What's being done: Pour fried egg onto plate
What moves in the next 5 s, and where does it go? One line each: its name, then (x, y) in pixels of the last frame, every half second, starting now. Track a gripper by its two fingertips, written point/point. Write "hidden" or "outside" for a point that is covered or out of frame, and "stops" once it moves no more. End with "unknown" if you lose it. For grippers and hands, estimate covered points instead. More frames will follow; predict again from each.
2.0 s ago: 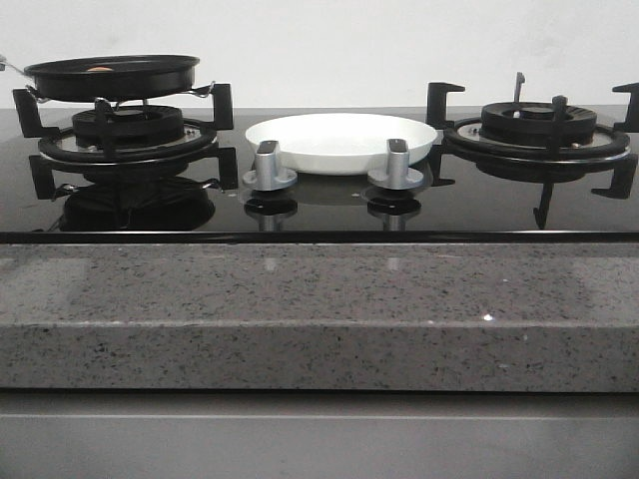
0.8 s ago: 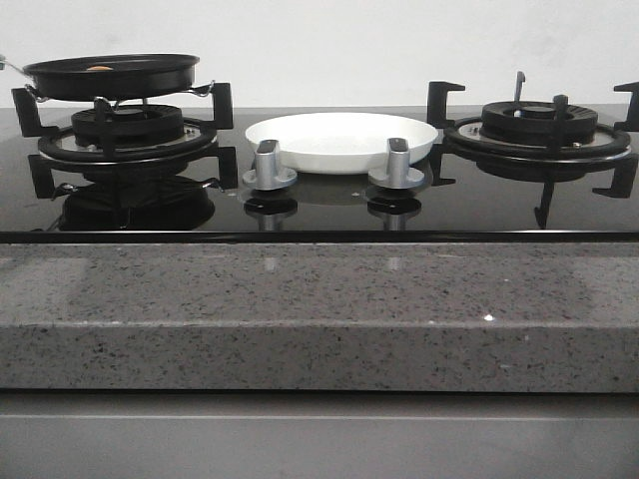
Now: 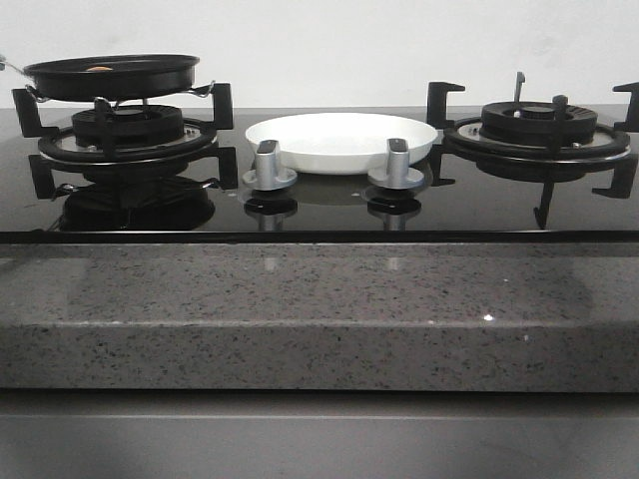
white plate: (341, 143) (341, 143) (341, 143) (341, 143) (341, 143) (341, 143) (341, 142) (336, 137) (337, 118) (337, 111) (337, 104)
robot's right gripper: outside outside outside outside (505, 20)/(566, 43) (430, 83)/(474, 100) (410, 126)/(443, 137) (421, 134)/(429, 137) (417, 92)/(419, 93) outside (435, 4)/(438, 6)

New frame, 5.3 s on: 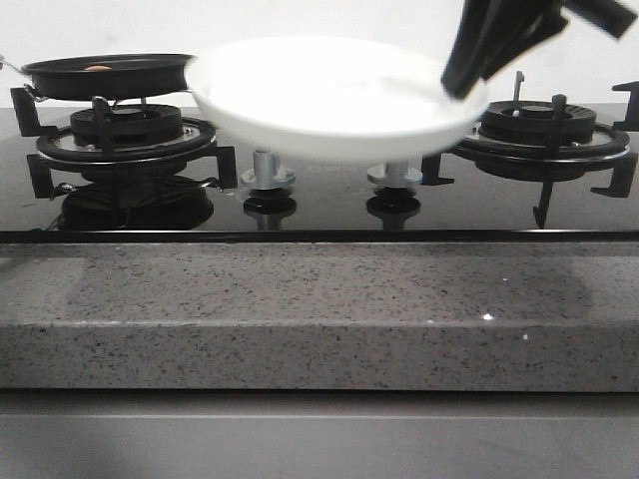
white plate: (337, 100) (330, 142) stops
small black frying pan: (110, 78) (110, 78) (110, 78) (110, 78) (110, 78) (110, 78) (110, 78) (110, 78) (112, 75) (114, 44) (114, 7)
fried egg: (104, 75) (104, 75) (104, 75) (104, 75) (104, 75) (104, 75) (104, 75) (104, 75) (107, 72) (111, 42) (111, 5)
robot's right gripper: (457, 80)/(461, 81) (447, 125)/(450, 126) stops

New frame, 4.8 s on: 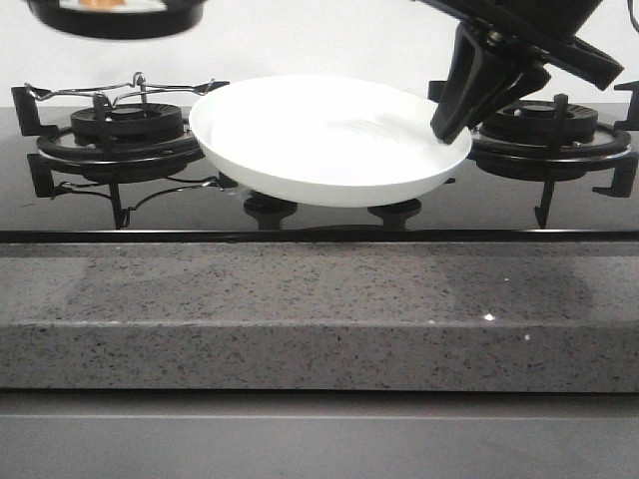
small black frying pan: (114, 7) hidden (264, 14) (302, 19) (316, 8) (261, 0) (151, 8) (108, 29) (115, 57) (120, 74) (120, 75)
fried egg: (111, 5) hidden (250, 31) (301, 39) (355, 95) (369, 127) stops

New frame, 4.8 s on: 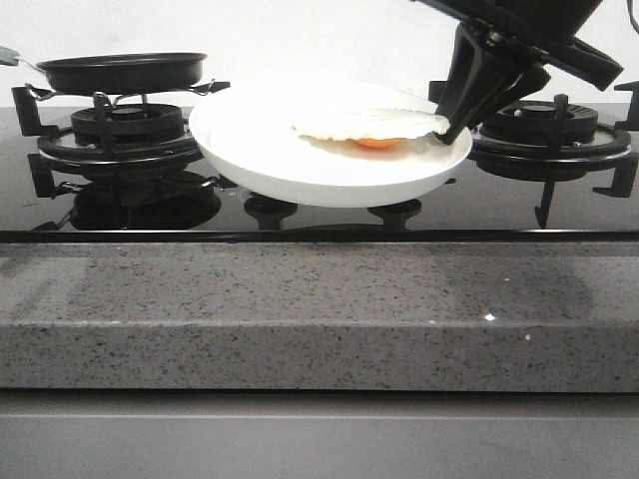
fried egg: (370, 127) (370, 127) (370, 127) (369, 126) (366, 126) (361, 126) (355, 127) (346, 135) stops
robot's right gripper: (446, 126)/(449, 127) (446, 126)/(449, 127) (446, 126)/(449, 127) (446, 126)/(449, 127) (445, 98)/(448, 99) (425, 13)/(428, 14) (410, 108)/(413, 109) (393, 101)/(423, 107) outside outside outside

